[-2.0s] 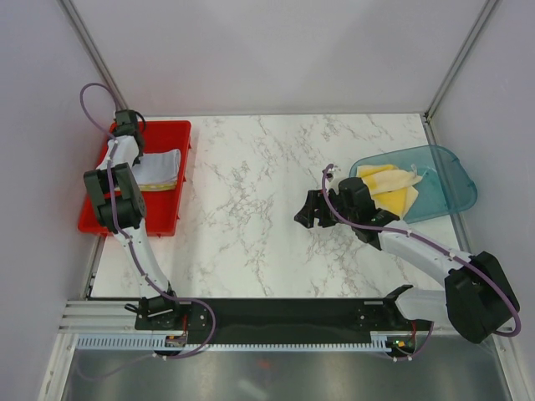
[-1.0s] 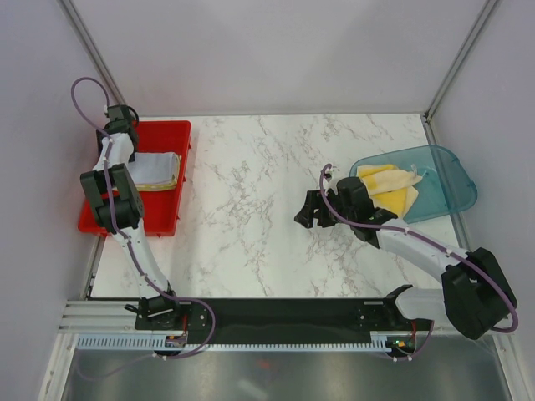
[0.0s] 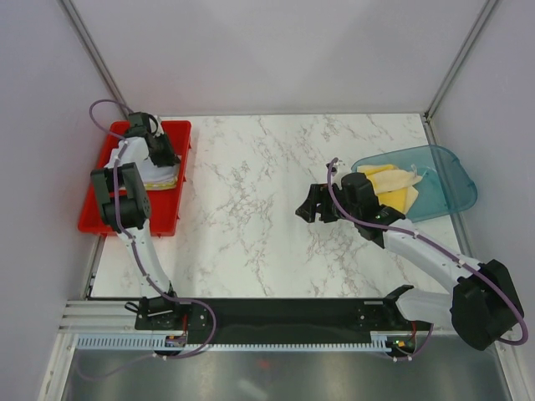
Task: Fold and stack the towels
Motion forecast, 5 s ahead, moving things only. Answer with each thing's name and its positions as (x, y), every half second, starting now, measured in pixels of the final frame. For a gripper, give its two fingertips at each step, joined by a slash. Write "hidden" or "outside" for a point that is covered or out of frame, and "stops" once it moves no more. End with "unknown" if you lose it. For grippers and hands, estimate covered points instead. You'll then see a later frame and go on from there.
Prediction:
yellow chick towel: (388, 189) (388, 189) (388, 189) (388, 189) (388, 182) (399, 129) (316, 225) (318, 228) stops
robot's left gripper: (176, 164)/(181, 162) (168, 159)/(178, 155) (174, 166)/(183, 161) (202, 146)/(218, 142) (221, 165)/(244, 166) (226, 161)/(247, 163) (224, 187)/(244, 188) (253, 199)/(269, 200) (282, 220)/(297, 227) (297, 229)/(308, 237) (295, 233)/(296, 234)
robot's right gripper: (297, 212)/(315, 209) (296, 204)/(315, 203) (300, 201)/(319, 200) (376, 150)/(400, 167) (395, 185)/(395, 185) (397, 112)/(397, 112) (308, 197)/(320, 199) (314, 202)/(327, 203) (312, 187)/(324, 190) (343, 159)/(355, 163) (337, 157)/(349, 158)

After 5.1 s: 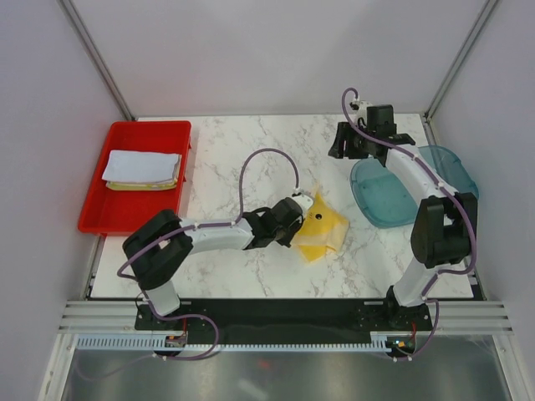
yellow chick towel: (320, 227) (309, 222) (301, 217) (300, 214) (298, 197) (298, 184) (303, 203) (293, 201) (276, 182) (276, 189) (276, 202)
robot's left gripper: (291, 233)/(291, 233) (273, 209)/(273, 209) (270, 201)/(270, 201) (270, 194)/(270, 194) (272, 186)/(272, 186) (256, 148)/(256, 148) (256, 168)/(256, 168) (247, 132)/(247, 132) (251, 120)/(251, 120) (249, 145)/(249, 145) (244, 182)/(244, 182)
robot's right gripper: (329, 153)/(343, 153) (311, 175)/(317, 162) (313, 190)/(315, 176) (314, 190)/(316, 178) (321, 180)/(321, 180) (324, 141)/(324, 141) (337, 162)/(337, 162) (310, 130)/(310, 130) (303, 127)/(303, 127) (305, 141)/(305, 141) (303, 185)/(303, 185)

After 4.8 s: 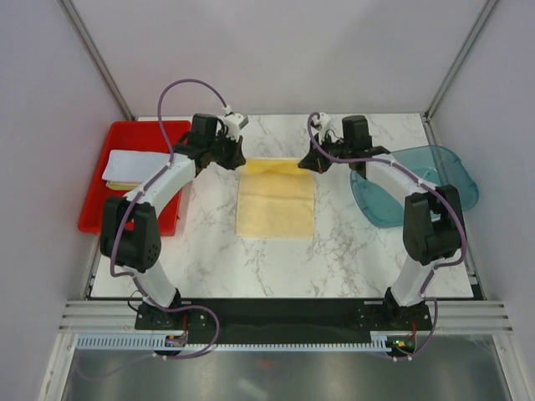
yellow chick towel: (276, 198) (276, 207) (276, 210) (276, 211) (276, 211) (276, 211) (276, 211) (277, 208) stops
robot's left gripper: (245, 162)/(245, 162) (245, 196)/(245, 196) (243, 215)/(244, 216) (237, 210)/(248, 215) (242, 179)/(250, 179) (240, 183)/(250, 182) (243, 181)/(249, 180) (246, 183)/(246, 183) (242, 179)/(243, 178) (233, 170)/(244, 168) (235, 212)/(244, 210)
robot's right gripper: (301, 165)/(301, 165) (303, 207)/(303, 207) (301, 227)/(304, 225) (308, 221)/(313, 220) (313, 189)/(319, 191) (314, 184)/(320, 187) (316, 186)/(316, 186) (313, 179)/(313, 179) (310, 170)/(318, 173) (320, 180)/(328, 183) (310, 221)/(316, 224)

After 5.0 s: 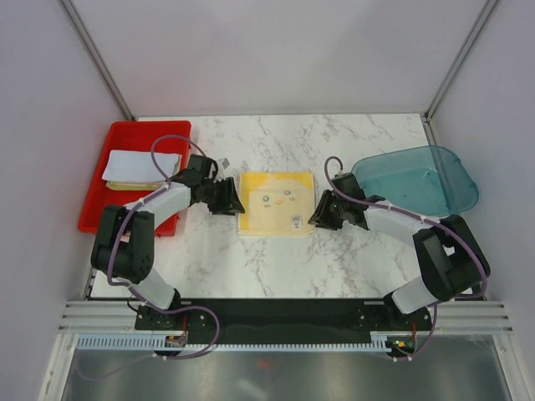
robot's left gripper: (235, 212)/(244, 210) (237, 209)/(245, 207) (237, 209)/(246, 206) (238, 204)/(246, 202) (234, 212)/(243, 210) (236, 199)/(245, 196) (237, 180)/(246, 178) (237, 178)/(245, 177) (235, 176)/(244, 174) (238, 177)/(243, 176) (242, 176)/(242, 176)
robot's right gripper: (310, 221)/(316, 224) (309, 224)/(313, 226) (310, 227)/(316, 230) (309, 229)/(315, 232) (310, 223)/(310, 223) (314, 223)/(317, 224) (305, 176)/(312, 176) (305, 174)/(311, 174) stops

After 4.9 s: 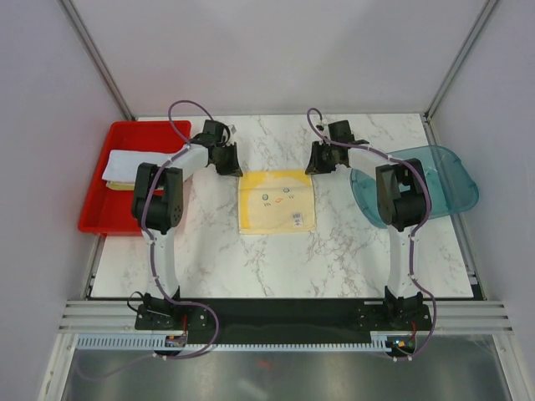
yellow chick towel: (277, 202) (278, 198) (280, 165) (282, 182) (284, 200) (284, 192) (284, 190) (284, 192) (288, 195) (286, 196) (281, 197)
robot's left gripper: (242, 175)/(242, 175) (240, 166)/(240, 166) (238, 153)/(238, 153) (244, 176)/(244, 176) (250, 184)/(250, 184) (247, 157)/(254, 157) (249, 175)/(257, 174) (250, 213)/(258, 212) (249, 184)/(258, 183) (265, 172)/(273, 170) (259, 170)/(268, 168)
robot's right gripper: (308, 172)/(311, 173) (314, 167)/(314, 167) (324, 149)/(324, 149) (331, 173)/(331, 173) (310, 185)/(310, 185) (309, 154)/(316, 154) (319, 173)/(322, 173) (318, 214)/(318, 214) (316, 216)/(317, 216) (314, 169)/(314, 169) (318, 172)/(318, 172)

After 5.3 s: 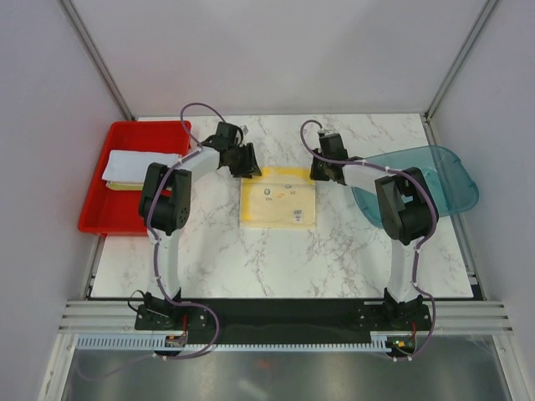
robot's left gripper: (252, 176)/(261, 174) (239, 159)/(250, 159) (238, 163)/(248, 165) (239, 166)/(248, 168) (240, 168)/(249, 169) (242, 168)/(247, 169) (246, 169)/(246, 169) (244, 160)/(244, 160) (243, 163)/(243, 163) (241, 165)/(241, 165) (241, 187)/(241, 187)
robot's right gripper: (313, 175)/(313, 175) (306, 151)/(314, 150) (308, 168)/(315, 167) (309, 170)/(313, 169) (310, 170)/(313, 169) (310, 169)/(312, 169) (311, 168)/(311, 168) (313, 164)/(313, 164) (314, 163)/(314, 163) (316, 163)/(316, 163) (317, 183)/(317, 183)

